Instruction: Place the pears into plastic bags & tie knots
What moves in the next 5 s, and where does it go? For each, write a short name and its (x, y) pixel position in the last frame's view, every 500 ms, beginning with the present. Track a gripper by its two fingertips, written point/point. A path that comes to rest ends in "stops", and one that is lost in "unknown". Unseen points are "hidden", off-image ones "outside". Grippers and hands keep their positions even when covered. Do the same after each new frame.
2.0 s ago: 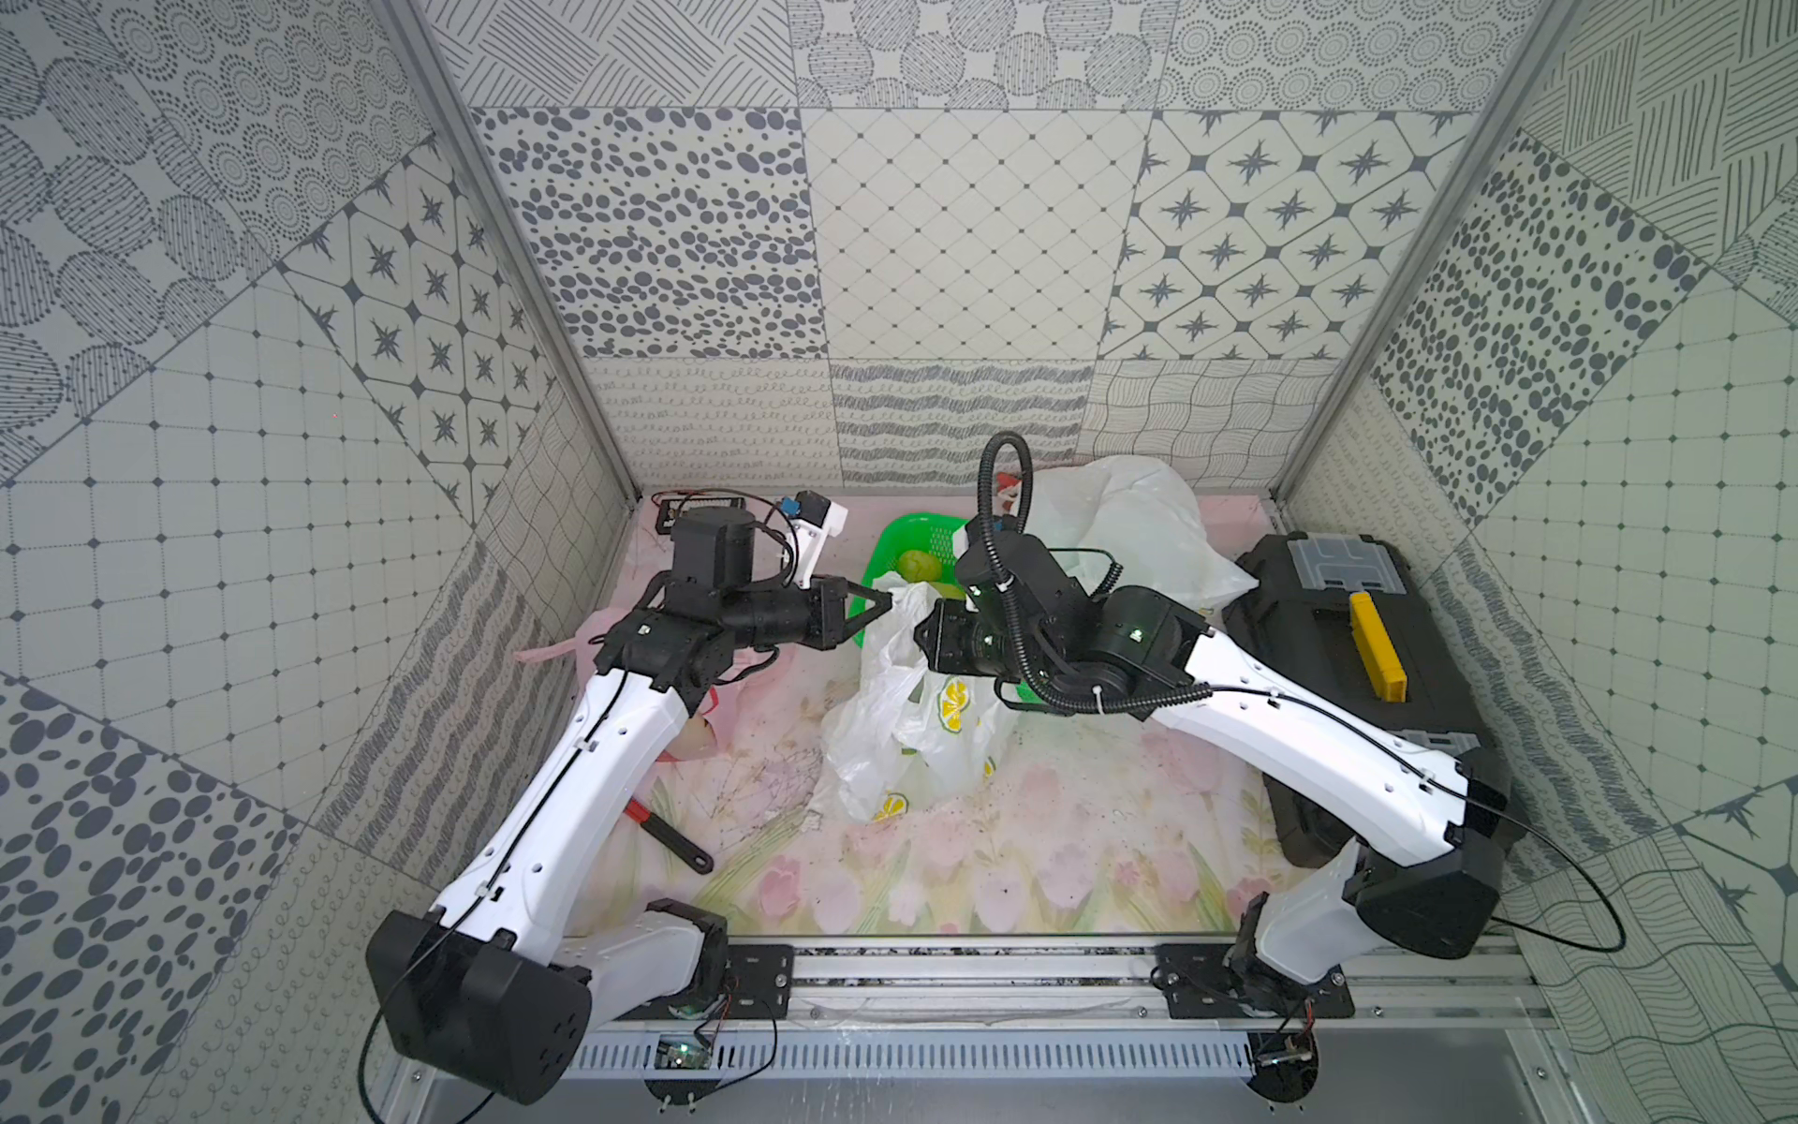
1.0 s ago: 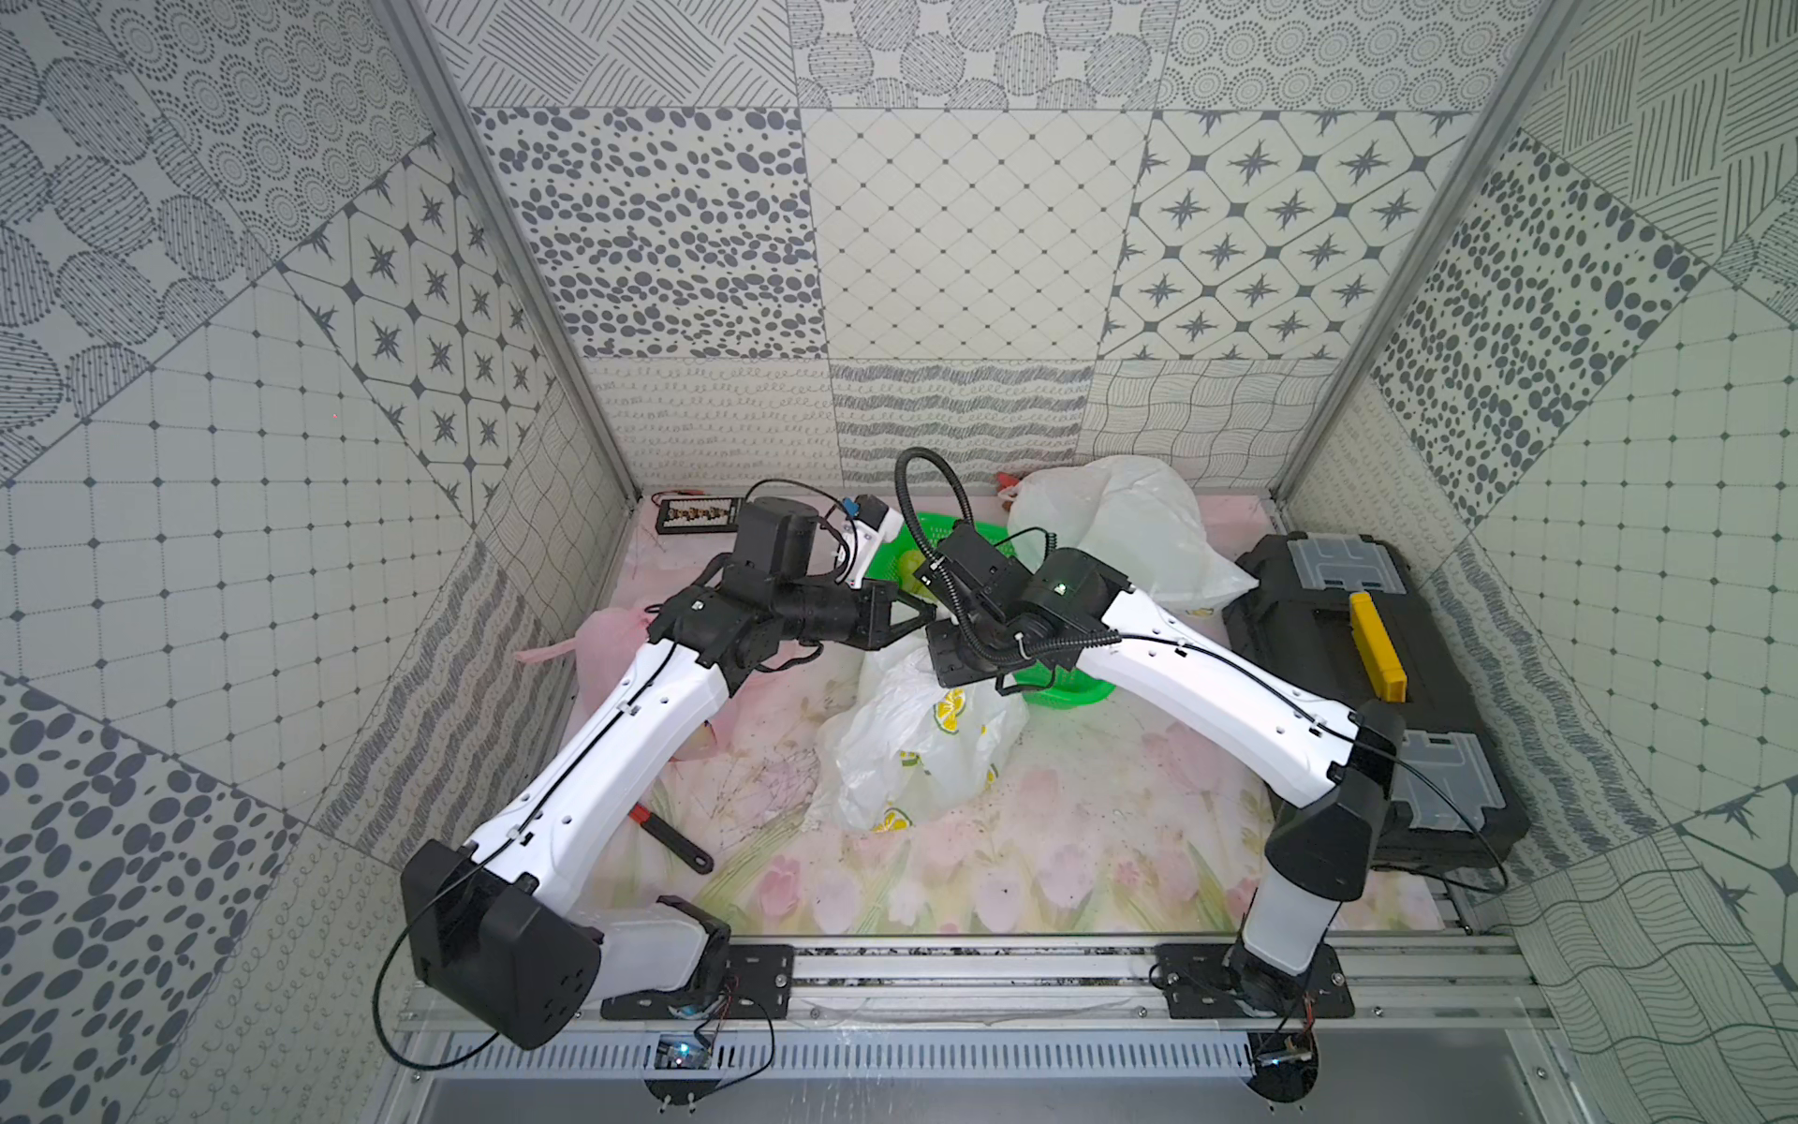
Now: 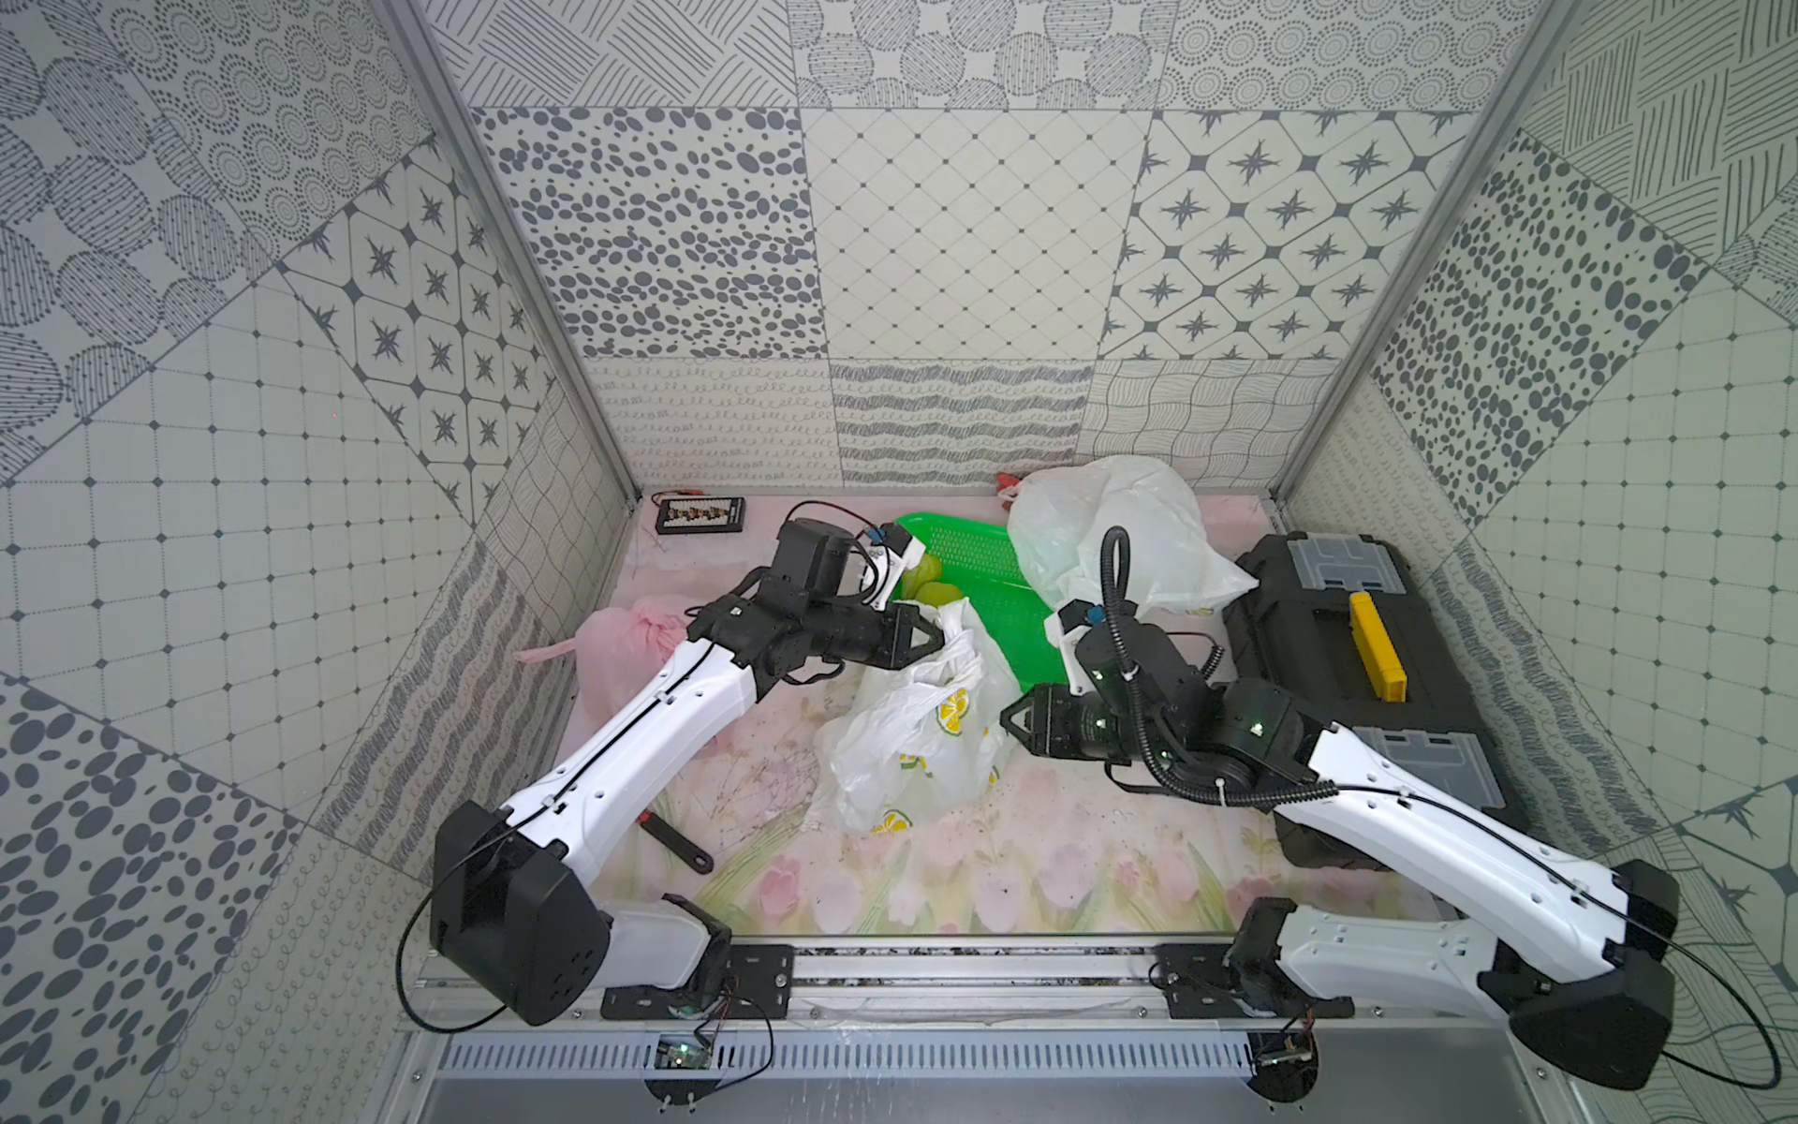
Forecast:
robot's left gripper: (945, 641)/(946, 641) (945, 640)/(945, 640) (945, 640)/(945, 640) (924, 634)/(924, 634) (891, 612)/(892, 612) (950, 624)/(969, 632) (959, 639)/(981, 651) (970, 650)/(982, 656) (964, 626)/(965, 626) (953, 633)/(970, 643) (969, 644)/(983, 652)
robot's right gripper: (1003, 715)/(1025, 718) (956, 666)/(983, 674) (949, 660)/(962, 667) (982, 676)/(983, 676) (1012, 704)/(1012, 704) (1002, 698)/(1003, 698) stops

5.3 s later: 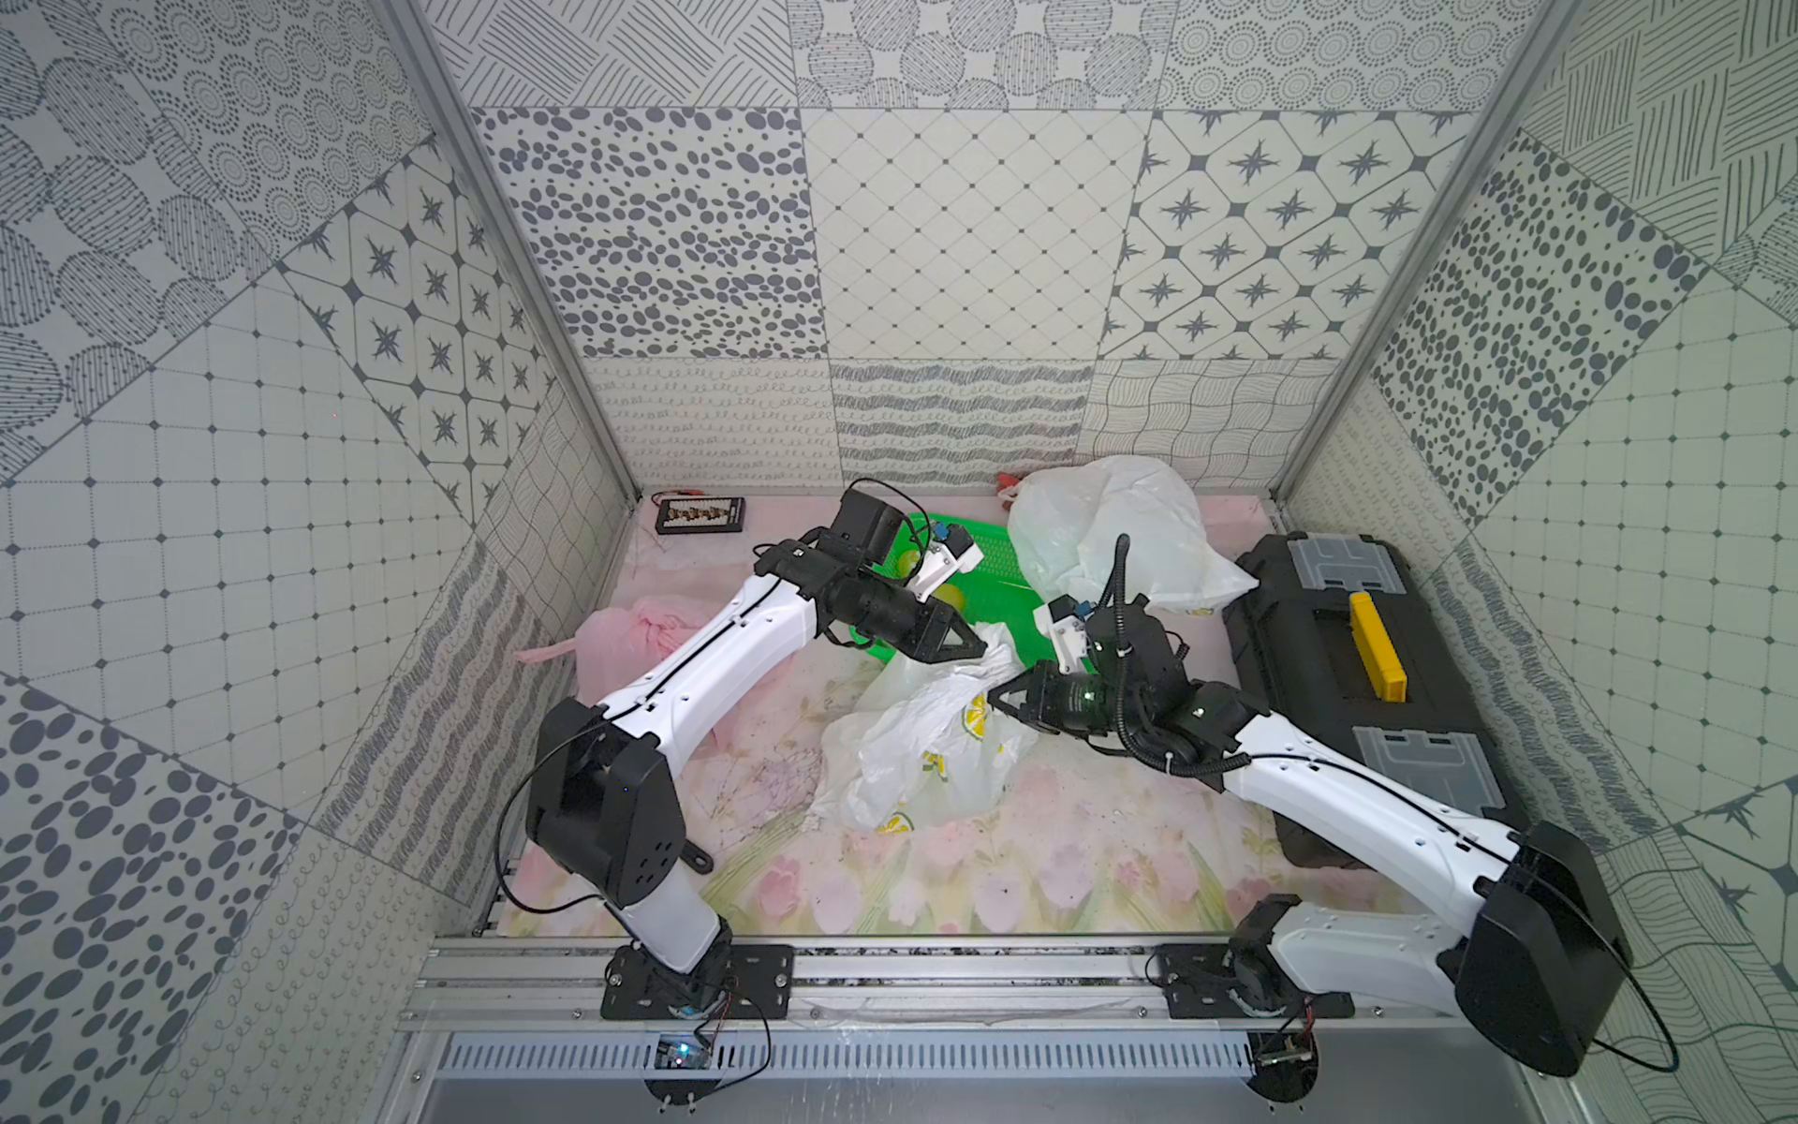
robot's left gripper: (976, 648)/(983, 652) (962, 633)/(962, 633) (976, 665)/(982, 669) (973, 682)/(973, 682) (970, 674)/(971, 674) (971, 674)/(971, 674) (971, 675)/(971, 676) (940, 645)/(944, 647) (931, 612)/(948, 618) (941, 620)/(963, 626) (947, 623)/(962, 624)
robot's right gripper: (990, 697)/(990, 697) (1003, 700)/(1004, 700) (1003, 700)/(1004, 701) (1000, 702)/(1004, 704) (993, 682)/(1016, 689) (989, 658)/(1019, 666) (977, 653)/(1003, 660) (977, 651)/(978, 651) stops

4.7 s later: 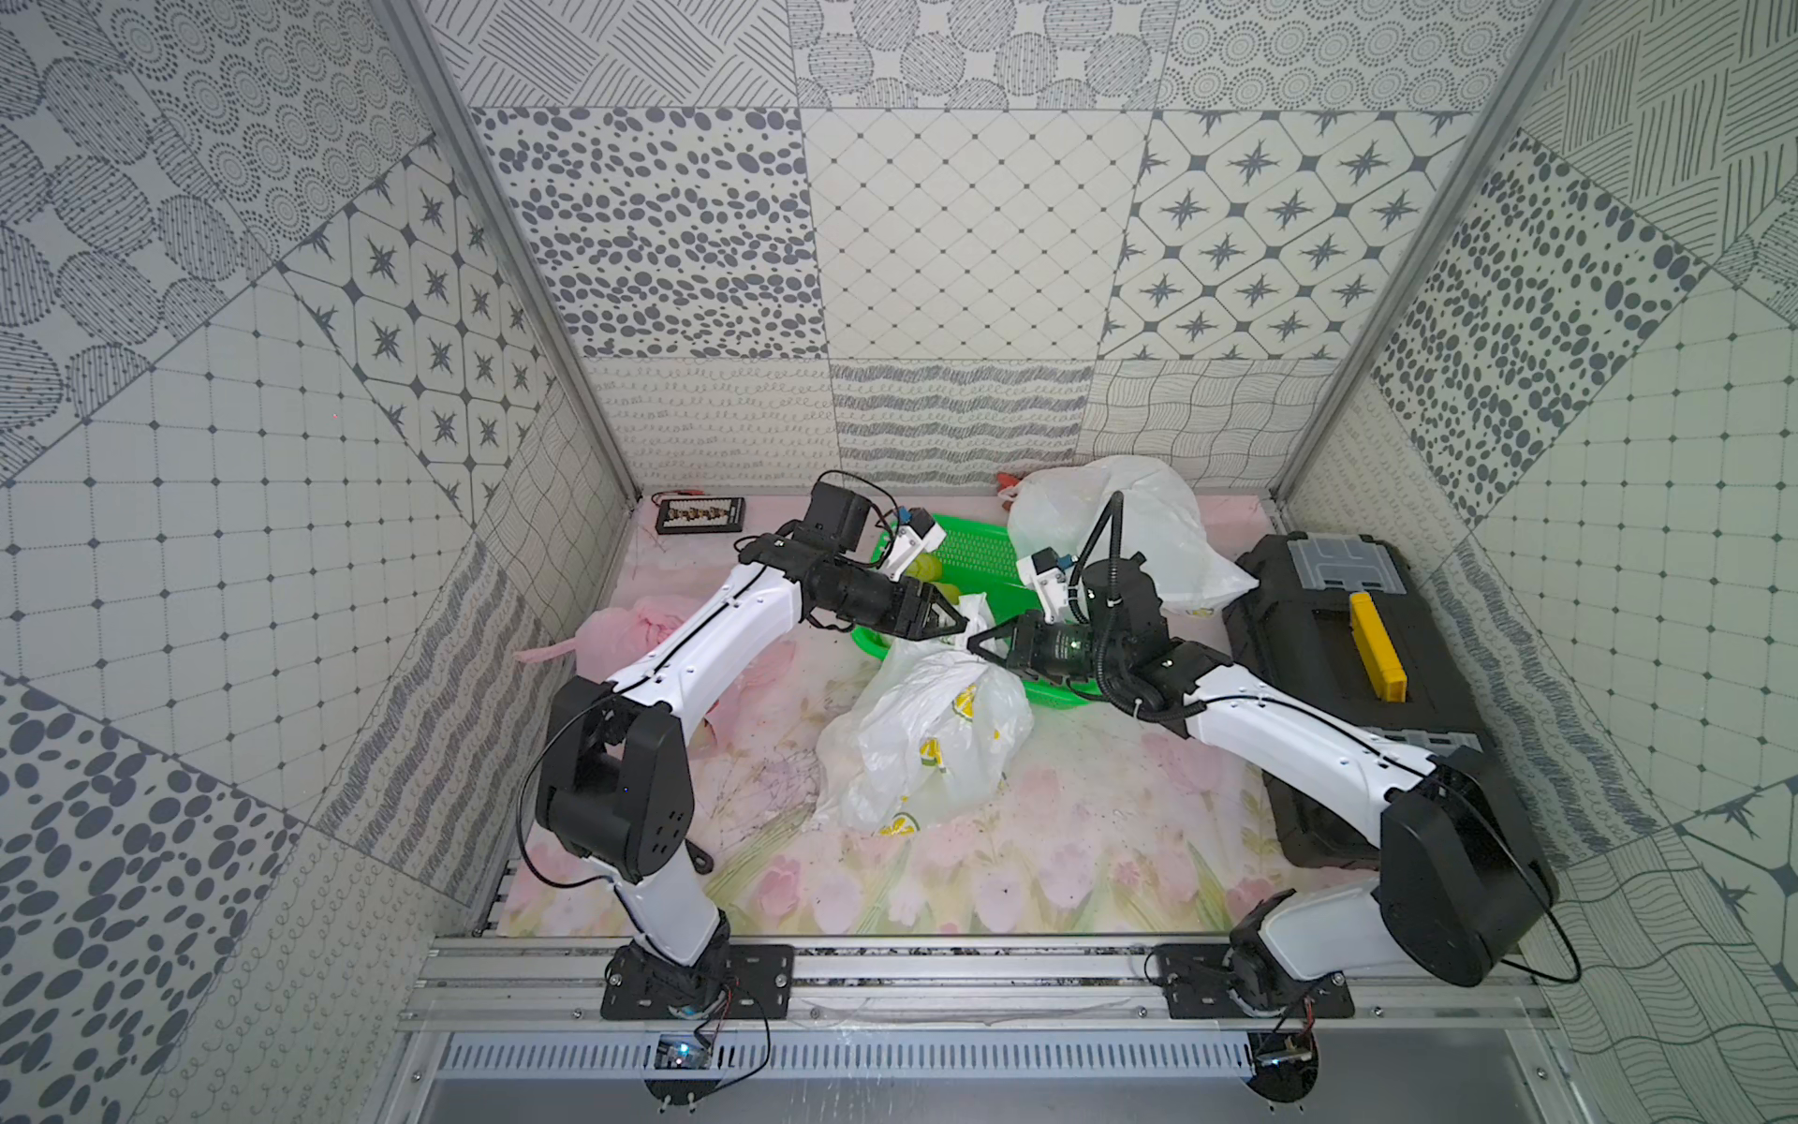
robot's left gripper: (942, 623)/(965, 627) (951, 621)/(959, 621) (951, 617)/(951, 617) (933, 612)/(933, 612) (924, 612)/(924, 612) (920, 616)/(920, 616) (895, 604)/(918, 613) (881, 629)/(910, 645) (889, 634)/(914, 653) (893, 628)/(924, 661) (898, 629)/(926, 663)
robot's right gripper: (969, 644)/(970, 644) (969, 643)/(969, 643) (969, 643)/(970, 643) (968, 637)/(968, 637) (992, 644)/(1001, 649) (978, 667)/(993, 673) (976, 651)/(996, 665) (943, 611)/(961, 626) (932, 573)/(951, 590) (950, 570)/(974, 588) (935, 574)/(937, 575)

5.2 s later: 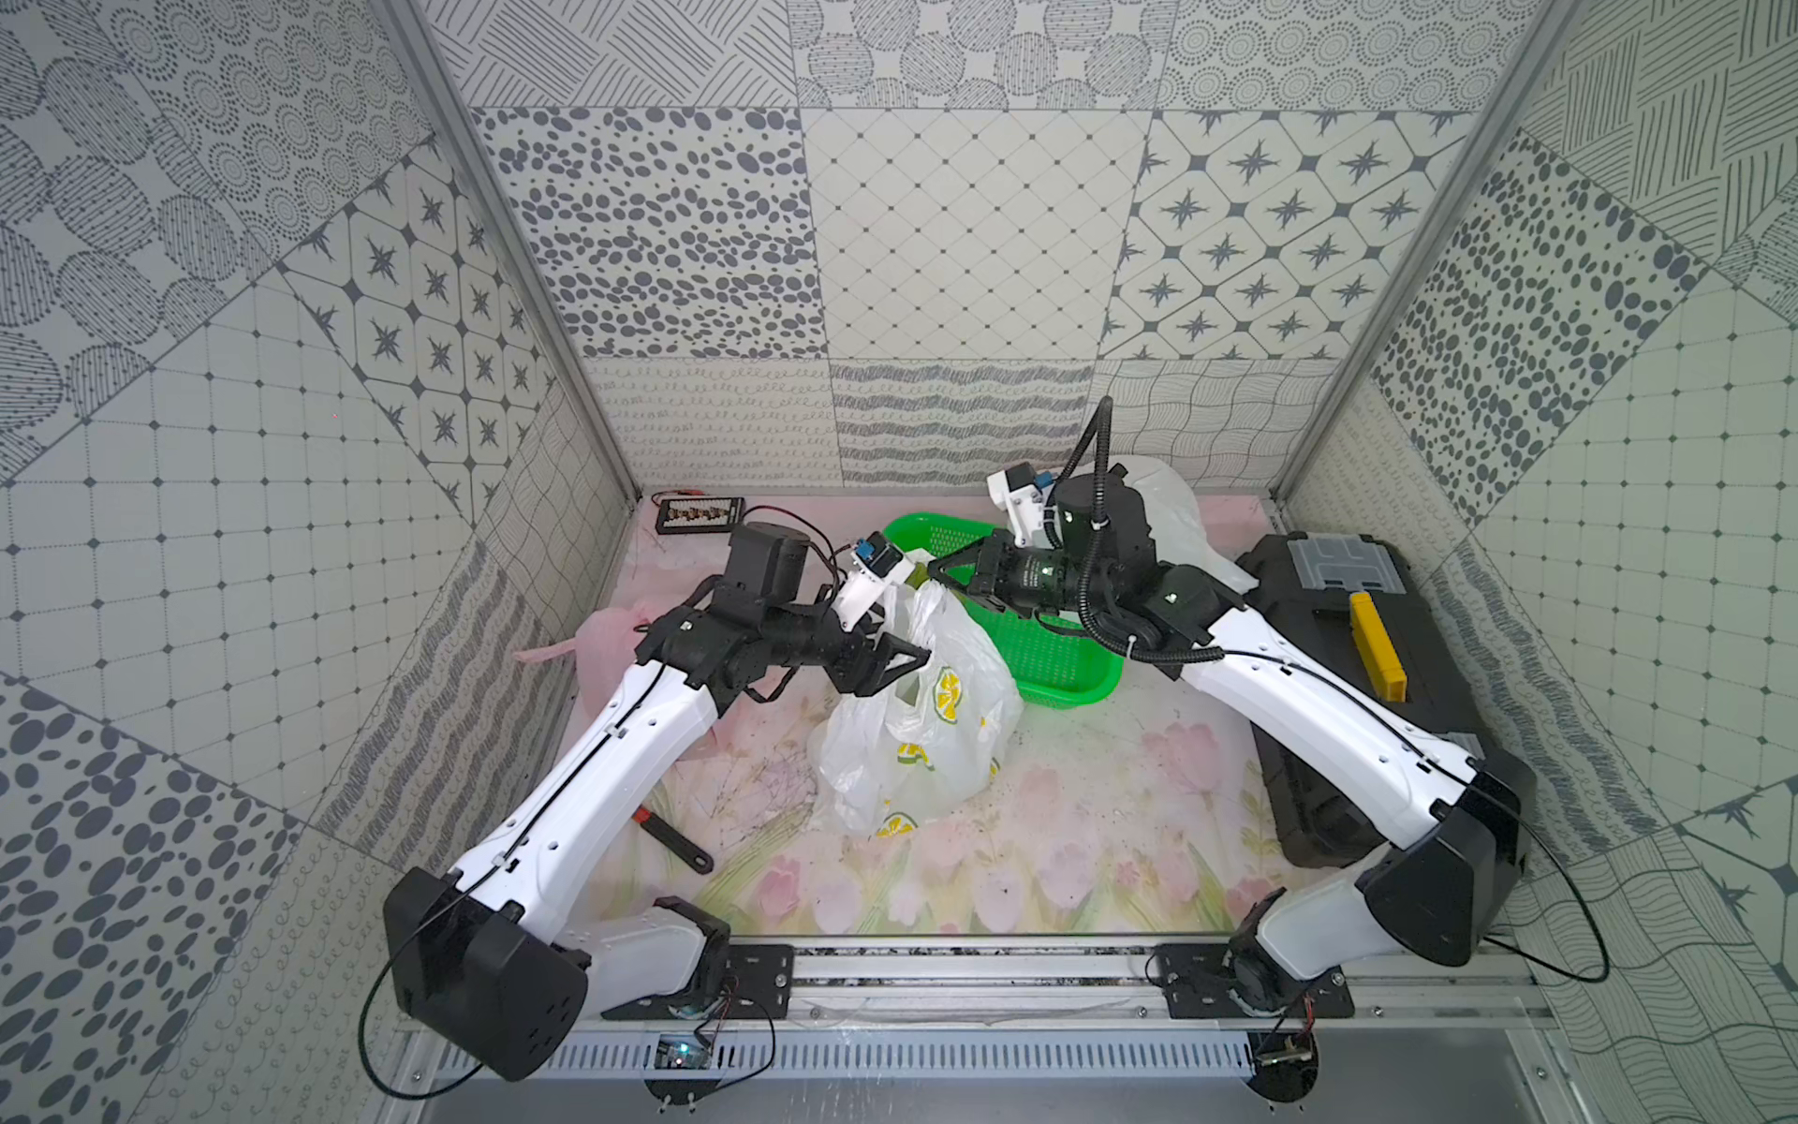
robot's left gripper: (899, 623)/(926, 657) (915, 631)/(923, 642) (908, 627)/(908, 628) (909, 632)/(909, 632) (911, 628)/(912, 630) (919, 616)/(921, 620) (924, 621)/(934, 645) (932, 619)/(937, 632) (935, 633)/(935, 633) (936, 638)/(936, 638) (928, 623)/(928, 623)
robot's right gripper: (927, 570)/(928, 571) (913, 548)/(921, 554) (1000, 586)/(1029, 575) (966, 607)/(992, 581) (960, 577)/(961, 577) (967, 608)/(967, 608) (940, 624)/(941, 624) (931, 644)/(932, 643) (946, 570)/(965, 562) (929, 564)/(932, 564) (931, 656)/(931, 655)

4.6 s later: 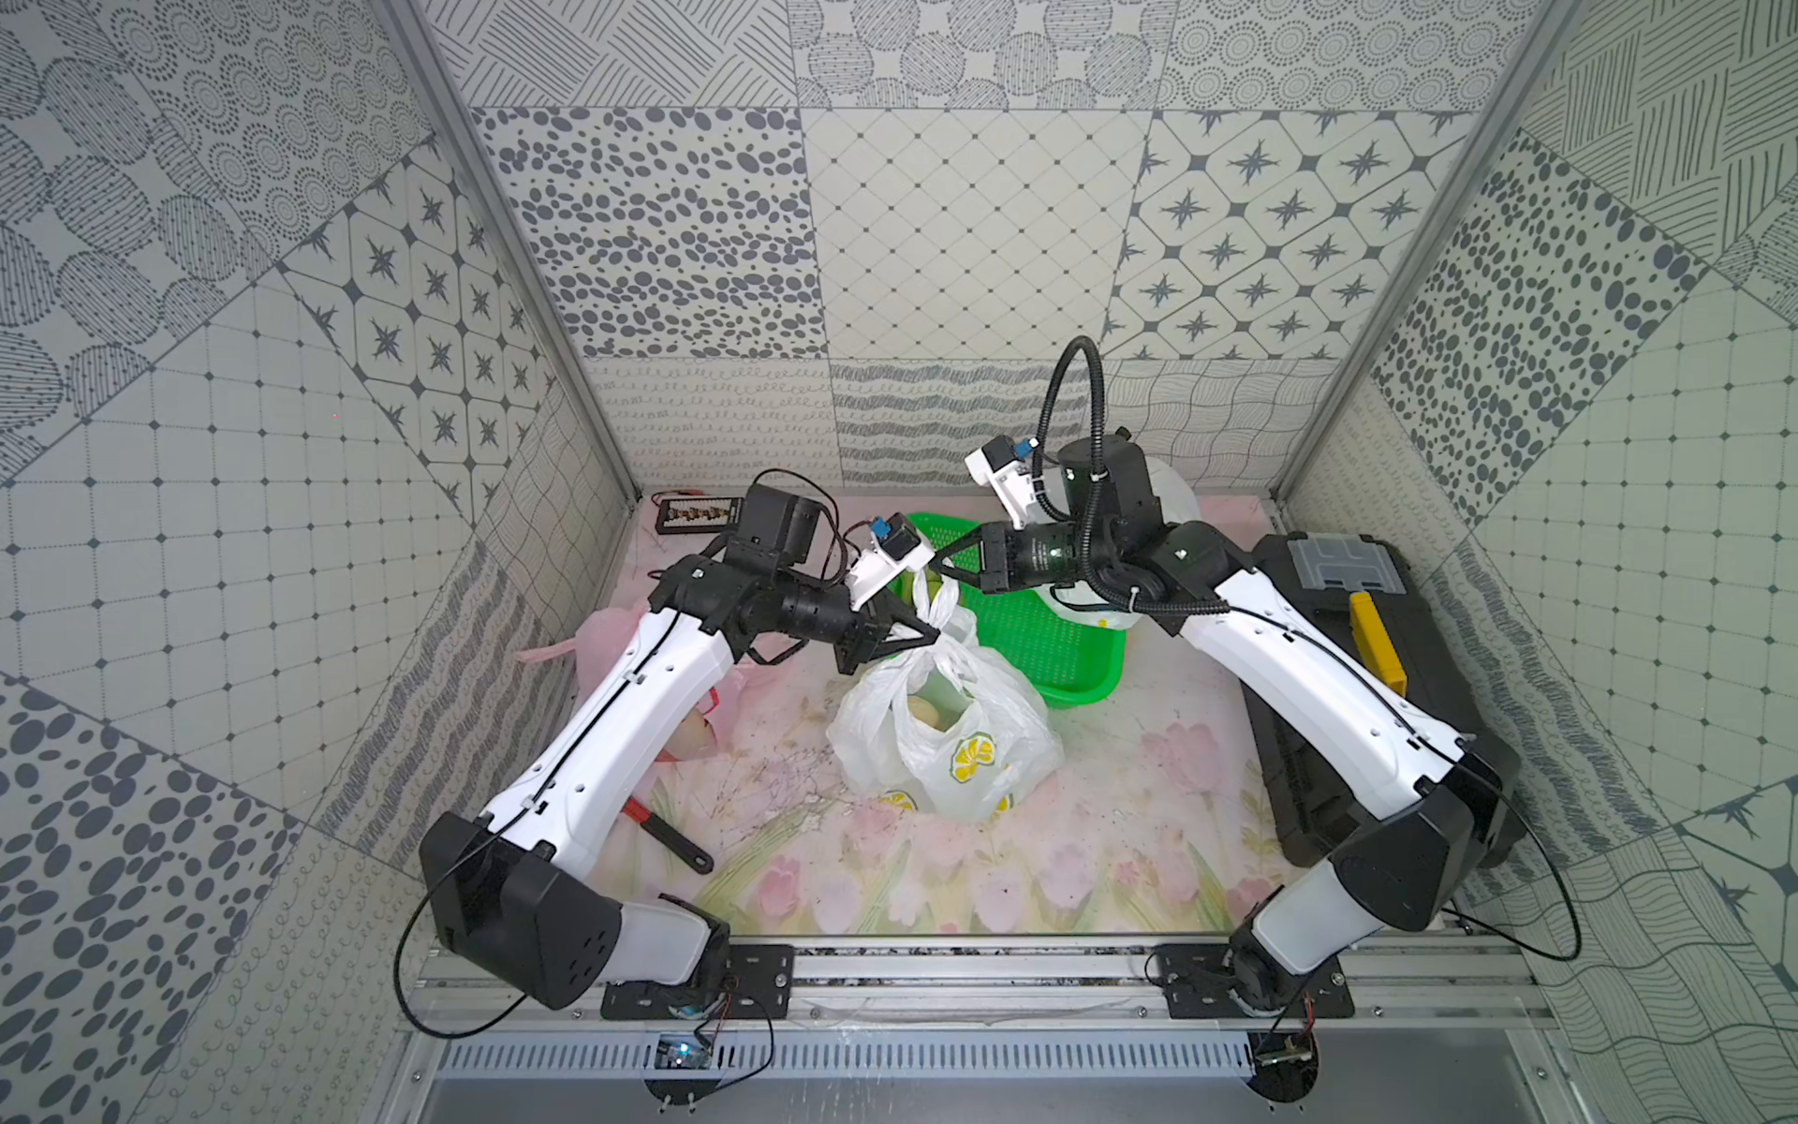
robot's left gripper: (935, 637)/(935, 637) (926, 629)/(926, 629) (912, 638)/(915, 642) (908, 635)/(921, 651) (900, 640)/(917, 662) (924, 649)/(926, 652) (921, 660)/(921, 660) (928, 668)/(928, 668) (932, 670)/(932, 670) (920, 669)/(927, 694) (921, 686)/(928, 717)
robot's right gripper: (930, 564)/(931, 564) (914, 675)/(915, 675) (912, 667)/(912, 667) (914, 681)/(914, 680) (920, 679)/(920, 679) (918, 684)/(919, 682) (952, 657)/(967, 624) (940, 688)/(953, 660) (926, 676)/(935, 656) (933, 659)/(933, 658) (914, 619)/(914, 618)

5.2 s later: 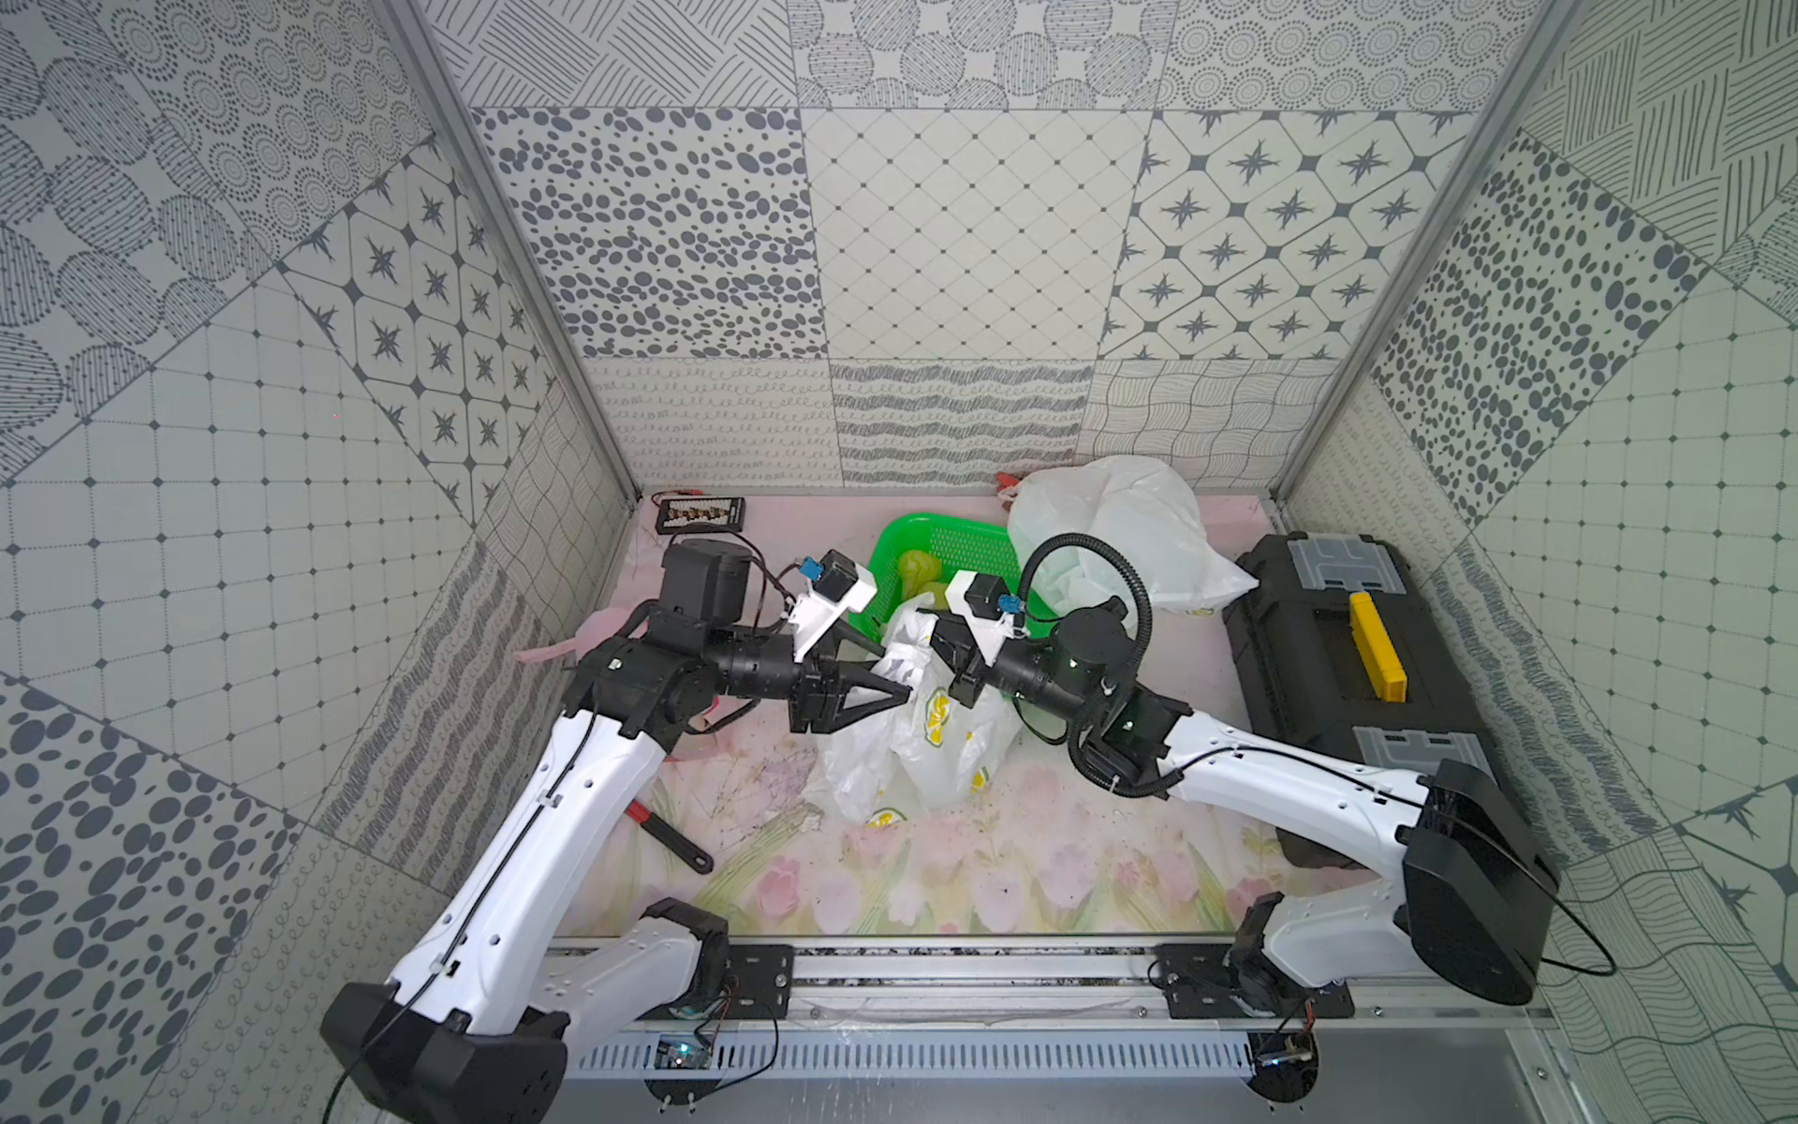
white plastic bag with yellow print: (910, 725) (891, 714) (881, 710) (887, 718) (886, 704) stops
robot's left gripper: (898, 662)/(907, 694) (864, 584)/(881, 607) (868, 630)/(884, 640) (906, 676)/(918, 687) (863, 635)/(880, 649) (896, 617)/(908, 625) (894, 634)/(907, 642) (868, 583)/(874, 585) (899, 602)/(908, 606) (905, 599)/(906, 599) (879, 591)/(880, 591)
robot's right gripper: (906, 615)/(906, 615) (900, 623)/(900, 623) (906, 612)/(906, 611) (877, 606)/(877, 605) (899, 581)/(899, 581) (897, 583)/(898, 582) (895, 577)/(895, 577) (895, 579)/(895, 579) (890, 579)/(890, 579) (895, 577)/(896, 574) (928, 618)/(940, 610)

